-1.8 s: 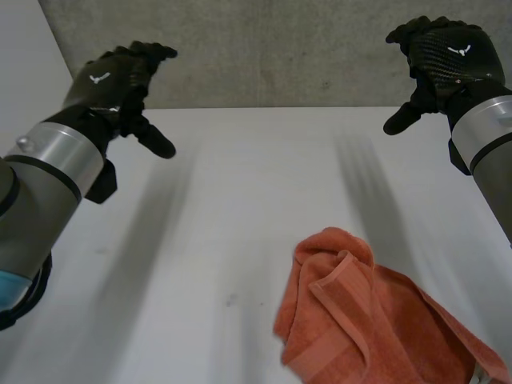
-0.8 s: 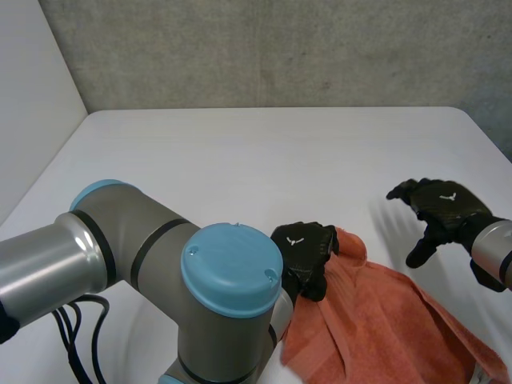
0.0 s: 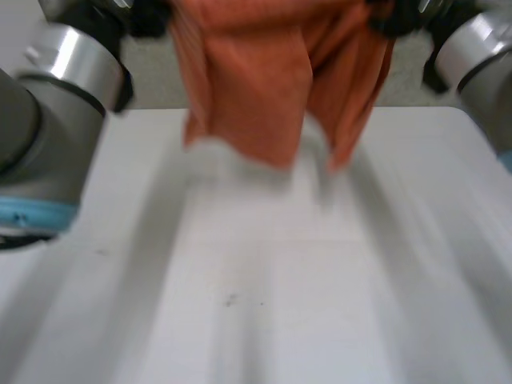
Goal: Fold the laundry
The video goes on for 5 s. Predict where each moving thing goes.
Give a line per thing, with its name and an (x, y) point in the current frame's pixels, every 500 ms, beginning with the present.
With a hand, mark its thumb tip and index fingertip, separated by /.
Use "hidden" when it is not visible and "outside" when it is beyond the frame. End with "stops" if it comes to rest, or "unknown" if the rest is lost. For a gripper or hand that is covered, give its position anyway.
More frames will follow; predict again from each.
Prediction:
orange towel: (280, 68) (284, 178) (266, 188) (238, 171) (238, 172) (260, 188) (278, 169) (270, 129) (267, 181) (267, 194) (266, 194)
left robot hand: (162, 28)/(170, 6) (166, 166)/(175, 148) (147, 157)/(158, 140) (124, 102)/(138, 85) (122, 100)/(135, 84) (132, 135)/(143, 120) (136, 128)/(146, 114) (140, 123)/(151, 107) (132, 235)/(160, 178) (155, 241)/(173, 165) (138, 221)/(145, 193)
right robot hand: (374, 26)/(370, 3) (343, 215)/(325, 169) (362, 250)/(349, 191) (357, 248)/(352, 200) (354, 237)/(345, 201) (390, 197)/(377, 168) (422, 106)/(408, 84) (404, 120)/(393, 96) (383, 206)/(371, 179) (381, 220)/(368, 193) (384, 216)/(371, 188)

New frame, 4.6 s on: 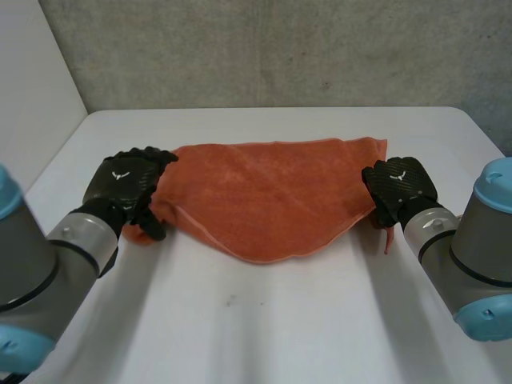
orange towel: (267, 194) (266, 194) (265, 192) (265, 192) (266, 191) (271, 195) (276, 198) (280, 210) (274, 157) (272, 126) (271, 144)
left robot hand: (161, 236)/(175, 158) (133, 218)/(138, 202) (134, 227)/(142, 212) (136, 230)/(144, 215) (138, 234)/(147, 219) (145, 234)/(156, 188) (153, 238)/(162, 197) (112, 221)/(123, 199) (93, 130)/(103, 105) (114, 117)/(122, 94) (118, 154)/(127, 135)
right robot hand: (382, 219)/(369, 192) (385, 215)/(371, 186) (396, 213)/(385, 187) (399, 212)/(388, 188) (402, 212)/(392, 189) (410, 211)/(399, 189) (406, 219)/(395, 198) (437, 234)/(419, 212) (445, 131)/(429, 105) (413, 119)/(399, 90) (395, 179)/(383, 149)

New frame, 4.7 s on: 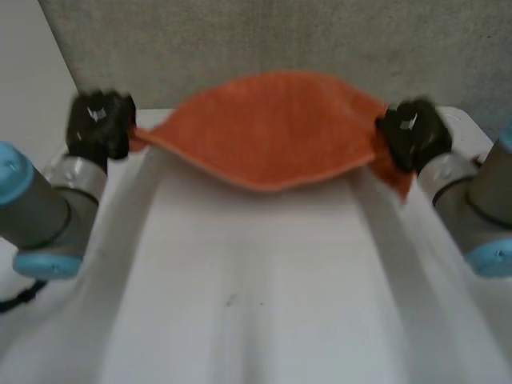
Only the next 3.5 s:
orange towel: (274, 133) (269, 152) (264, 171) (261, 180) (264, 181) (273, 218) (277, 210) (278, 206)
left robot hand: (125, 146)/(134, 126) (114, 159)/(122, 140) (103, 172)/(111, 153) (97, 181)/(104, 163) (92, 195)/(100, 178) (84, 244)/(95, 223) (126, 206)/(137, 164) (139, 176)/(151, 113)
right robot hand: (398, 162)/(382, 131) (393, 191)/(385, 160) (388, 221)/(388, 189) (386, 229)/(388, 200) (414, 204)/(411, 186) (446, 234)/(429, 213) (414, 191)/(403, 168) (414, 183)/(406, 138)

